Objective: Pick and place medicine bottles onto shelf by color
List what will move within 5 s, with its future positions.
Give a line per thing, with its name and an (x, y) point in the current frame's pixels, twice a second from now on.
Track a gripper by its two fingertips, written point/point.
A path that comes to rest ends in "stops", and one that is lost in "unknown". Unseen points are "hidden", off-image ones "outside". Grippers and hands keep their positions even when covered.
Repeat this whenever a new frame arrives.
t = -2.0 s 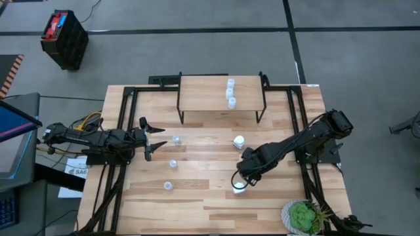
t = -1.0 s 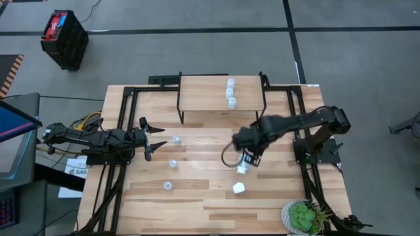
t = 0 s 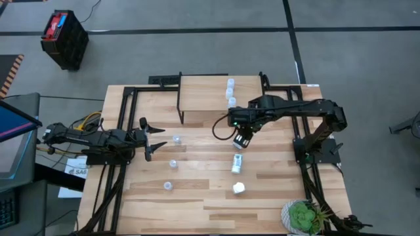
robot's right gripper: (244, 133)/(249, 126) (241, 146)/(250, 133) (243, 152)/(251, 138) (247, 138)/(257, 124) (252, 141)/(263, 130) (226, 143)/(237, 132) (234, 137)/(246, 128) (236, 142)/(247, 132) (234, 147)/(244, 136) stops

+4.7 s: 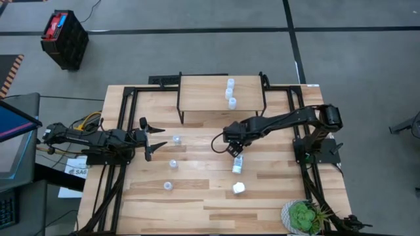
robot's right gripper: (237, 146)/(245, 138) (236, 144)/(244, 137) (238, 142)/(243, 138) (246, 124)/(251, 119) (254, 92)/(259, 86) (251, 84)/(255, 78) (249, 83)/(252, 75) (249, 82)/(252, 72) (247, 91)/(253, 81) (243, 141)/(245, 129) (242, 176)/(246, 164)

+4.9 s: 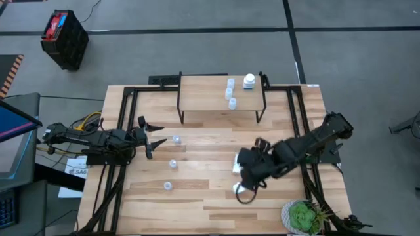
robot's right gripper: (244, 171)/(248, 158) (238, 185)/(242, 173) (239, 188)/(241, 176) (233, 192)/(234, 179) (235, 194)/(237, 182) (234, 193)/(236, 181) (236, 189)/(238, 177) (239, 194)/(238, 181) (239, 193)/(238, 181) (239, 192)/(238, 180) (234, 190)/(234, 182)

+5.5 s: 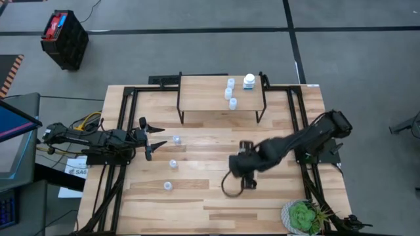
white bottle with blue label: hidden (244, 124) (248, 98) (248, 94) (249, 94) hidden hidden (249, 94) stops
robot's right gripper: (239, 172)/(239, 164) (246, 125)/(248, 117) (249, 100)/(251, 93) (248, 98)/(250, 90) (247, 98)/(250, 88) (243, 95)/(245, 84) (236, 111)/(240, 101) (236, 115)/(243, 107) (235, 111)/(238, 107) (233, 112)/(235, 110) (240, 135)/(241, 132)

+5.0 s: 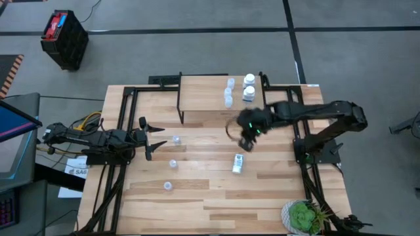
white bottle with blue label: (238, 163) (238, 163) (238, 163) (238, 163) (238, 163) (238, 163) (238, 163) hidden hidden (233, 166) (231, 171)
robot's left gripper: (165, 130)/(167, 141) (166, 132)/(166, 143) (185, 140)/(185, 151) (200, 146)/(199, 158) (201, 147)/(200, 158) (208, 153)/(207, 164) (221, 160)/(219, 170) (220, 159)/(219, 169) (220, 159)/(218, 169) stops
robot's right gripper: (240, 135)/(241, 132) (258, 153)/(260, 151) (254, 156)/(257, 154) (255, 161)/(257, 159) (254, 162)/(256, 160) (254, 164)/(256, 162) (244, 165)/(246, 162) (239, 160)/(241, 158) (237, 167)/(239, 165) (233, 171)/(235, 169) (241, 172)/(243, 170)

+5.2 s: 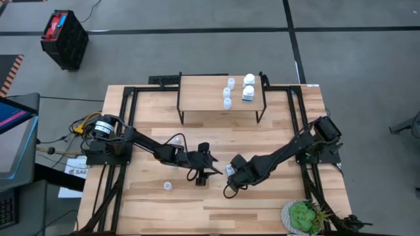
white bottle with blue label: (231, 172) (222, 176) (221, 175) (221, 175) (221, 177) (222, 180) (223, 180) (223, 180) (223, 181) (222, 182) (221, 184)
robot's left gripper: (218, 162)/(217, 172) (217, 162)/(216, 172) (215, 160)/(215, 171) (216, 157)/(216, 168) (212, 153)/(213, 164) (201, 145)/(203, 156) (181, 137)/(184, 147) (171, 130)/(176, 141) stops
robot's right gripper: (239, 174)/(241, 172) (227, 175)/(229, 173) (225, 176)/(227, 174) (223, 170)/(225, 167) (221, 166)/(223, 164) (219, 168)/(220, 166) (219, 170)/(220, 168) (219, 167)/(221, 165) (218, 169)/(220, 167) (218, 167)/(219, 165) (217, 164)/(219, 161)

